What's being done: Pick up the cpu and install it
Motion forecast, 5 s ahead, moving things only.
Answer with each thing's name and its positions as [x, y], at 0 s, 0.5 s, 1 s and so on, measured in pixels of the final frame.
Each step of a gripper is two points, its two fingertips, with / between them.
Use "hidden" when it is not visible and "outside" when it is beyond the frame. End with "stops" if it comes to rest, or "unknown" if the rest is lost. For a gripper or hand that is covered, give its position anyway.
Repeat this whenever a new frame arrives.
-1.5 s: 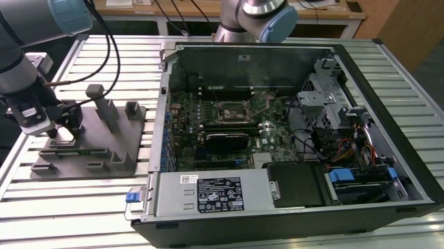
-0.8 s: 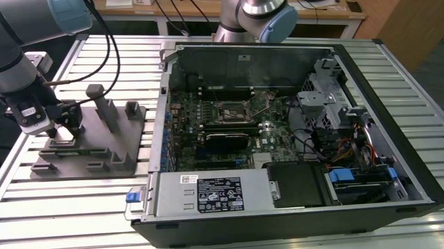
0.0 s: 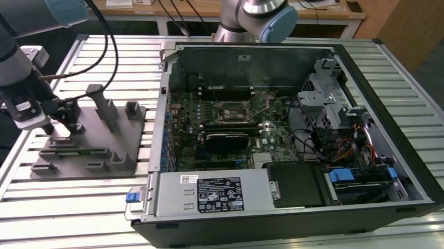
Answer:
silver CPU chip: [60, 131] [57, 129] [55, 126] [53, 124] [51, 121] [49, 119] [47, 117] [45, 115] [43, 113] [41, 110] [39, 107]
gripper: [78, 135]/[59, 136] [76, 133]/[57, 134] [74, 131]/[55, 131] [73, 128]/[53, 129] [71, 126]/[50, 127] [69, 124]/[49, 125] [68, 122]/[47, 123] [66, 120]/[45, 121] [64, 118]/[43, 119] [62, 115]/[40, 116] [61, 113]/[39, 114]

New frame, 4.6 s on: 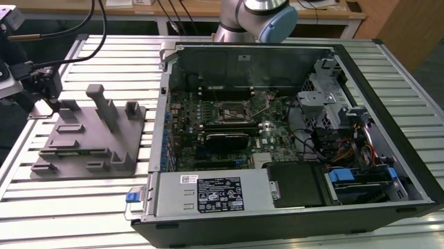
silver CPU chip: [41, 109] [39, 107] [37, 104] [34, 102] [32, 99] [30, 96] [27, 93] [24, 90] [22, 87] [19, 84] [16, 80]
gripper: [62, 115]/[40, 116] [60, 113]/[38, 114] [59, 111]/[36, 111] [57, 108]/[34, 109] [55, 106]/[32, 106] [53, 103]/[29, 104] [50, 100]/[27, 101] [48, 97]/[24, 98] [46, 94]/[21, 95] [44, 92]/[19, 92] [42, 89]/[16, 90]

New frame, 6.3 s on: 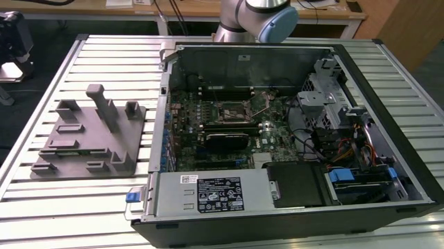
silver CPU chip: [9, 71] [6, 67] [3, 63] [2, 62] [4, 62] [10, 62] [16, 62] [22, 62] [28, 62] [34, 62] [39, 62]
gripper: [35, 80]/[8, 81] [31, 76]/[4, 76] [28, 72]/[1, 72] [28, 71]/[0, 72] [29, 71]/[2, 72] [34, 71]/[7, 72] [41, 71]/[14, 72] [48, 71]/[21, 72] [53, 71]/[26, 72] [58, 71]/[32, 71] [63, 71]/[36, 71]

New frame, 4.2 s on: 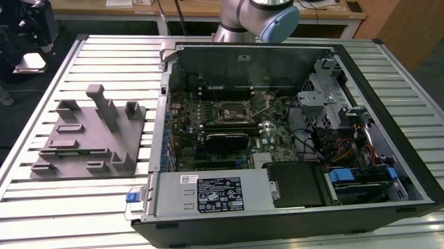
silver CPU chip: [31, 62] [36, 62] [41, 62] [46, 62] [50, 62] [56, 62] [63, 62] [71, 62] [79, 62] [87, 61] [95, 61]
gripper: [55, 71]/[28, 72] [60, 71]/[34, 71] [65, 71]/[38, 71] [68, 71]/[42, 71] [73, 71]/[46, 71] [77, 71]/[51, 71] [84, 71]/[57, 71] [91, 71]/[65, 71] [99, 71]/[73, 71] [106, 71]/[80, 71] [114, 71]/[88, 71]

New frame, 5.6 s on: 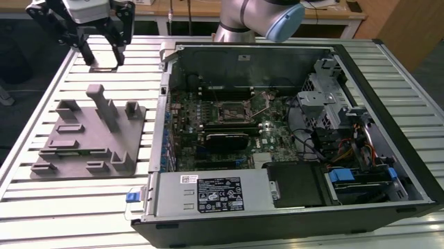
silver CPU chip: [104, 61] [112, 61] [120, 61] [128, 61] [136, 61] [145, 61] [153, 61] [162, 62] [169, 61] [177, 61] [184, 61]
gripper: [123, 70]/[97, 71] [130, 70]/[104, 71] [137, 70]/[112, 70] [145, 70]/[119, 70] [154, 70]/[128, 70] [162, 70]/[137, 70] [170, 70]/[145, 70] [177, 70]/[152, 70] [184, 70]/[159, 70] [191, 70]/[166, 70] [198, 70]/[174, 69]

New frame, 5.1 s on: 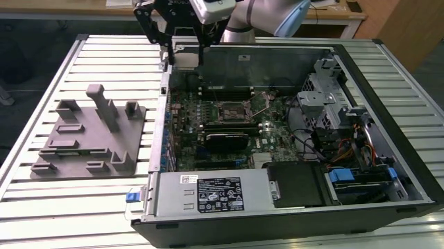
silver CPU chip: [186, 61] [193, 61] [202, 60] [211, 60] [221, 60] [226, 62] [230, 64] [234, 66] [234, 70] [233, 73] [233, 77]
gripper: [199, 70]/[175, 69] [207, 70]/[183, 69] [214, 69]/[190, 69] [223, 69]/[199, 69] [232, 69]/[209, 69] [240, 69]/[216, 69] [244, 71]/[222, 70] [245, 74]/[222, 74] [244, 78]/[222, 78] [244, 81]/[222, 81] [243, 85]/[222, 84]

